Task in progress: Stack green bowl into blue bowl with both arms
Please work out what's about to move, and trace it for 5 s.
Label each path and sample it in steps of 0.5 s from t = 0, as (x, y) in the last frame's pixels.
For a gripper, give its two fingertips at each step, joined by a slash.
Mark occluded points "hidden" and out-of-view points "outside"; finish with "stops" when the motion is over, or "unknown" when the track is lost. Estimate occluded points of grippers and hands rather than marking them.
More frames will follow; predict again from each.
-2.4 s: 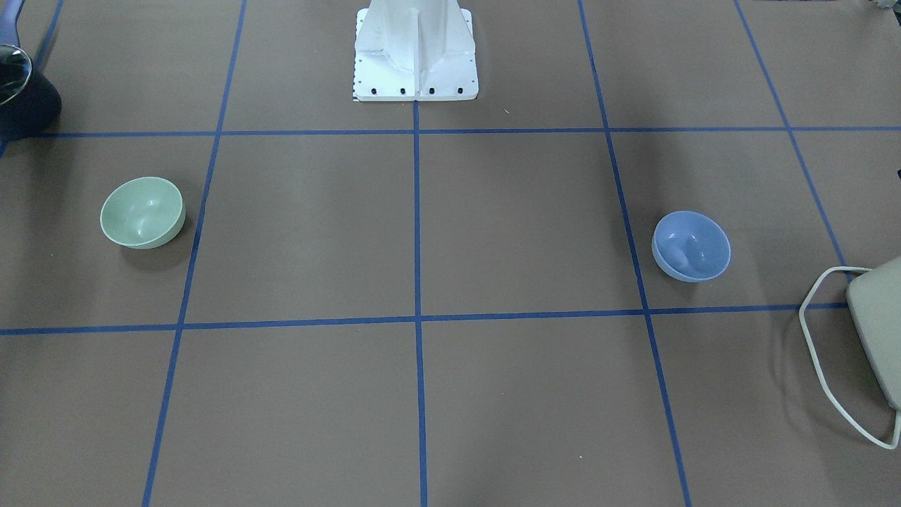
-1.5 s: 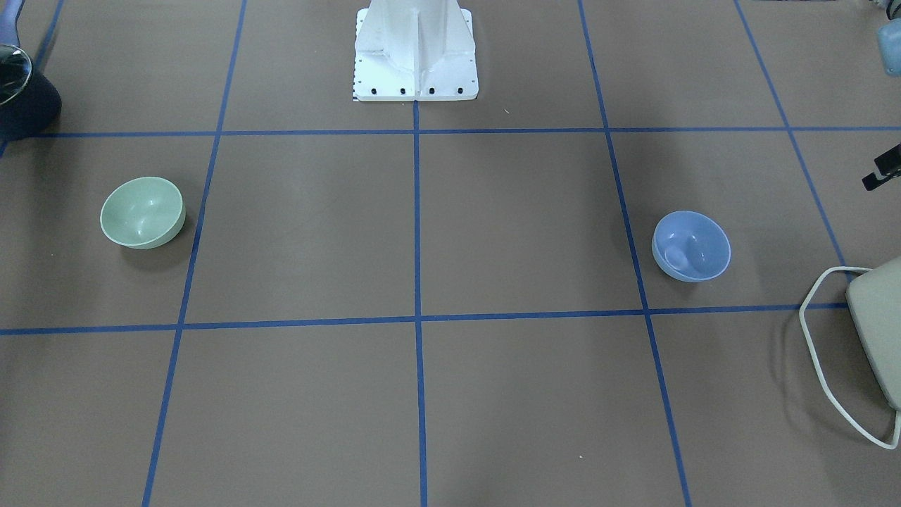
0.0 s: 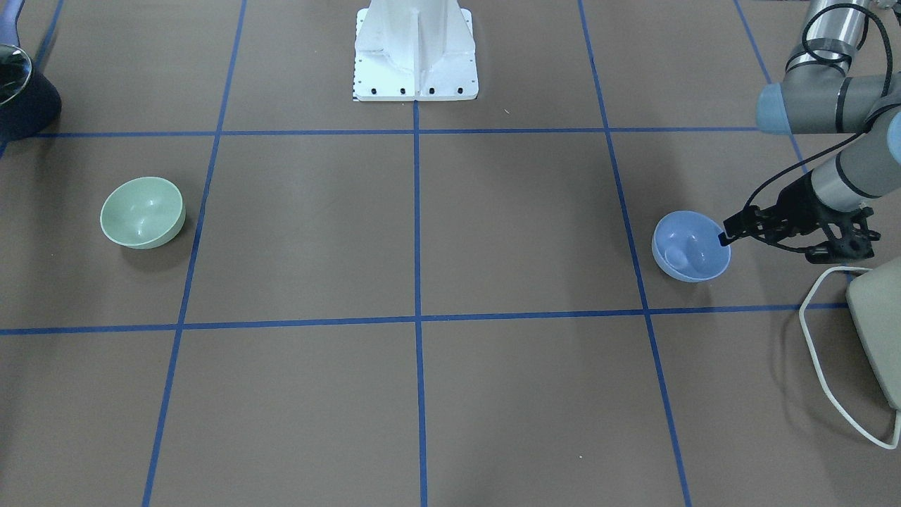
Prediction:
blue bowl: (691, 245) (691, 245) (689, 248) (686, 251) (684, 253) (677, 252) (639, 244) (555, 231) (470, 217) (434, 212) (425, 209)
robot's left gripper: (767, 241)/(723, 241) (744, 243)/(705, 244) (737, 247)/(704, 248) (729, 248)/(705, 250) (715, 251)/(713, 251) (712, 249)/(710, 249) (687, 245)/(685, 245) (598, 232)/(596, 232) (502, 207)/(500, 207) (468, 204)/(466, 204) (457, 197)/(454, 197)

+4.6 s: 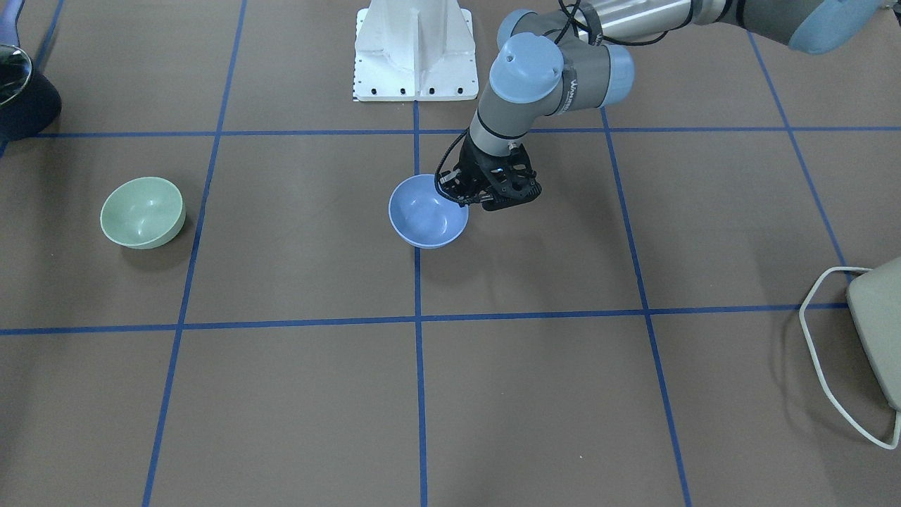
robot's left gripper: (465, 202)/(463, 203) (455, 196)/(453, 196) (454, 195)/(449, 196) (468, 185)/(433, 190) (510, 183)/(464, 187) (590, 207)/(543, 209) (652, 216)/(604, 216) (685, 216)/(636, 215) stops
robot's right gripper: outside outside outside outside (7, 217)/outside (47, 200)/outside (103, 208)/(58, 229) (120, 213)/(81, 231) (125, 216)/(89, 233) (126, 221)/(101, 232) (118, 228)/(116, 229)

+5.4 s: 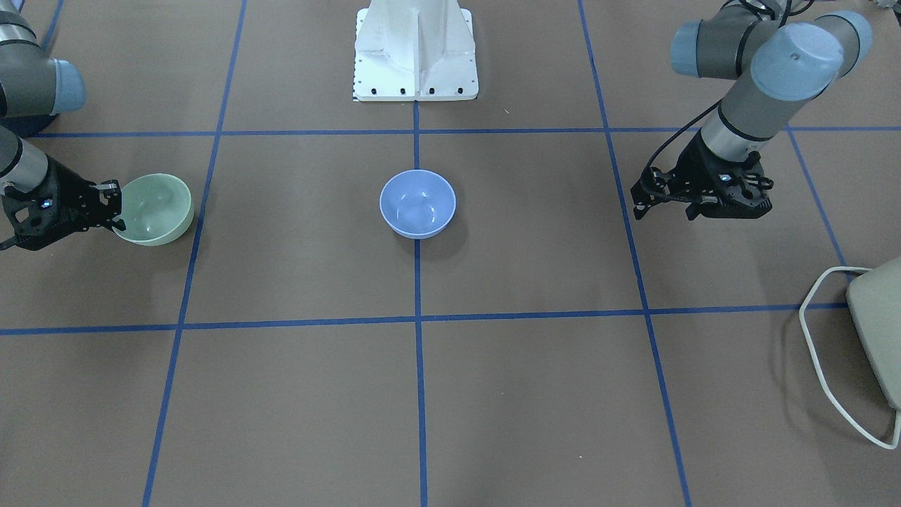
green bowl: (152, 210) (198, 212) (244, 214) (295, 211) (356, 195) (417, 180) (426, 184) (425, 192) (423, 195) (420, 199) (418, 203)
robot's right gripper: (122, 228)/(120, 229) (144, 231)/(142, 232) (185, 233)/(183, 234) (265, 222)/(263, 222) (341, 191)/(339, 192) (388, 189)/(385, 190) (396, 205)/(393, 206) (391, 208)/(389, 208) stops

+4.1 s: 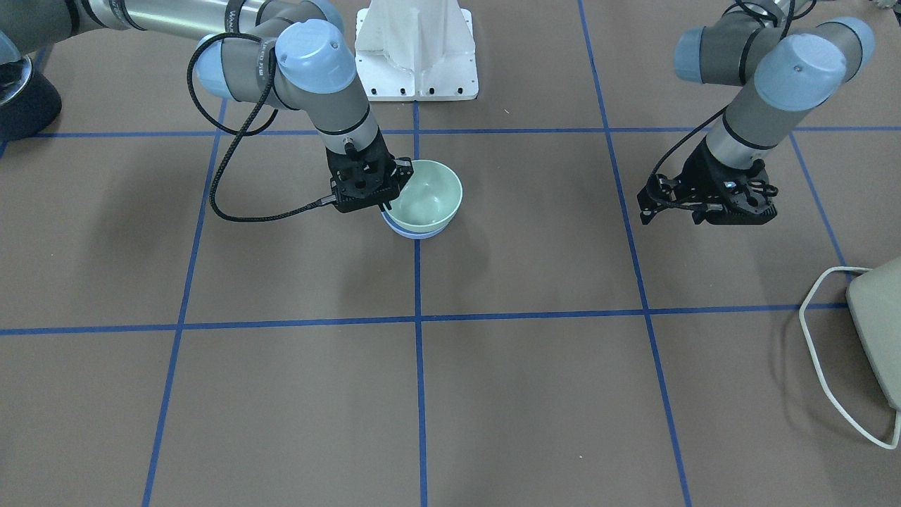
robot's left gripper: (693, 221)/(645, 220) (693, 221)/(645, 221) (693, 221)/(645, 221) (693, 221)/(645, 221) (702, 220)/(654, 218) (785, 218)/(733, 211) (863, 200)/(810, 192) outside/(869, 171) outside/(886, 167) outside/(892, 164) outside/(886, 161)
robot's right gripper: (388, 210)/(386, 210) (389, 210)/(387, 211) (396, 209)/(382, 212) (409, 201)/(365, 213) (395, 191)/(343, 206) (346, 206)/(290, 219) (218, 218)/(157, 226) (37, 204)/outside outside outside outside

